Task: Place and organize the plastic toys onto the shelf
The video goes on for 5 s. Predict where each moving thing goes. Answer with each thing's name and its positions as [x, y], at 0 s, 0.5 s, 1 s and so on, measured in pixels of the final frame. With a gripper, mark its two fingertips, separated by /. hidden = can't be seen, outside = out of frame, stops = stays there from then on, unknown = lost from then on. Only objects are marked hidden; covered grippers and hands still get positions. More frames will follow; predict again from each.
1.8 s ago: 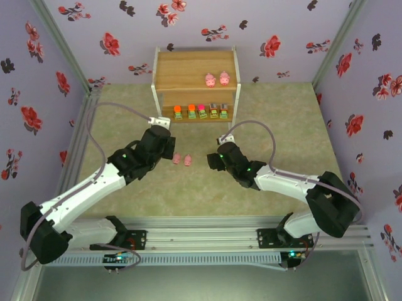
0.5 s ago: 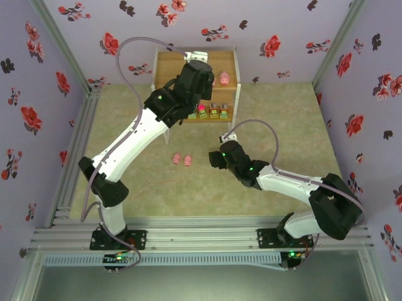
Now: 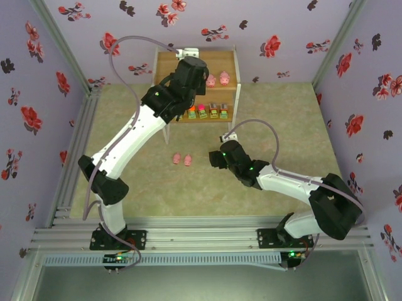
robot's left gripper: [186, 73]/[196, 73] [186, 76]/[196, 75] [185, 75]/[195, 75] [184, 75]/[197, 75] [186, 76]/[198, 76] [187, 76]/[197, 75] [189, 76]/[198, 75] [187, 75]/[200, 75] [185, 73]/[198, 72] [183, 77]/[197, 77] [178, 113]/[191, 114]

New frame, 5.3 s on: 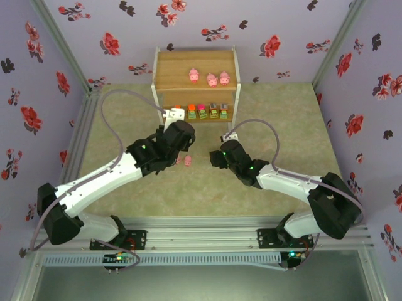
robot's left gripper: [170, 127]/[184, 129] [164, 148]/[178, 148] [167, 156]/[180, 157] [168, 159]/[181, 159] [169, 159]/[181, 159] [169, 159]/[181, 159] [168, 158]/[179, 159] [170, 156]/[180, 157] stops
robot's right gripper: [216, 152]/[230, 150] [214, 152]/[228, 150] [207, 155]/[221, 151] [206, 157]/[220, 152] [203, 159]/[216, 153] stops

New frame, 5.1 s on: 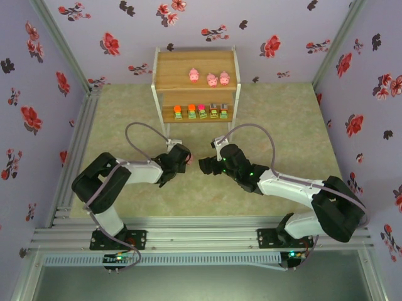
robot's left gripper: [173, 159]/[180, 159] [170, 149]/[178, 150] [166, 134]/[174, 134] [165, 112]/[175, 113] [172, 93]/[182, 94] [174, 80]/[184, 81] [173, 77]/[183, 77] [175, 78]/[185, 78] [176, 79]/[185, 79] [177, 78]/[187, 78] [177, 78]/[189, 79]
robot's right gripper: [203, 159]/[217, 153] [200, 161]/[214, 154] [201, 163]/[215, 155] [216, 154]/[232, 148] [227, 148]/[244, 145] stops

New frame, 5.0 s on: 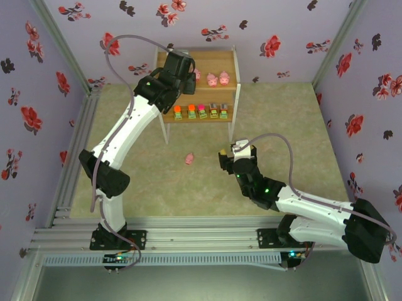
robot's left gripper: [177, 78]/[189, 79] [178, 78]/[190, 79] [180, 79]/[192, 79] [176, 75]/[190, 75] [177, 83]/[191, 84] [178, 113]/[193, 116] [174, 136]/[191, 139] [172, 144]/[191, 146] [174, 153]/[192, 153] [180, 156]/[196, 156] [181, 158]/[195, 158]

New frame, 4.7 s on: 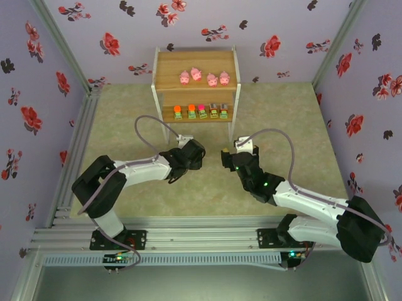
robot's left gripper: [180, 156]/[196, 157] [181, 159]/[195, 160] [183, 159]/[195, 160] [184, 159]/[194, 160] [184, 160]/[194, 160] [185, 159]/[193, 160] [186, 159]/[192, 159] [186, 156]/[192, 157] [185, 146]/[192, 147] [182, 135]/[189, 136] [179, 115]/[187, 117]

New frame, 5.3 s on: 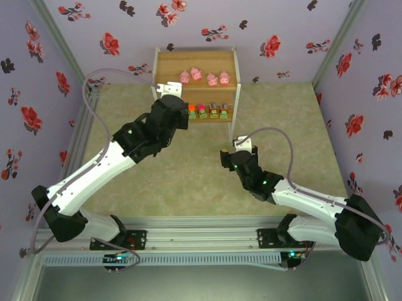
robot's left gripper: [172, 102]/[182, 103] [166, 87]/[176, 87] [163, 76]/[172, 76] [167, 77]/[176, 76] [167, 76]/[176, 76] [167, 79]/[176, 78] [166, 79]/[176, 78] [166, 79]/[177, 78] [167, 78]/[179, 77] [168, 77]/[180, 76] [167, 74]/[180, 74]

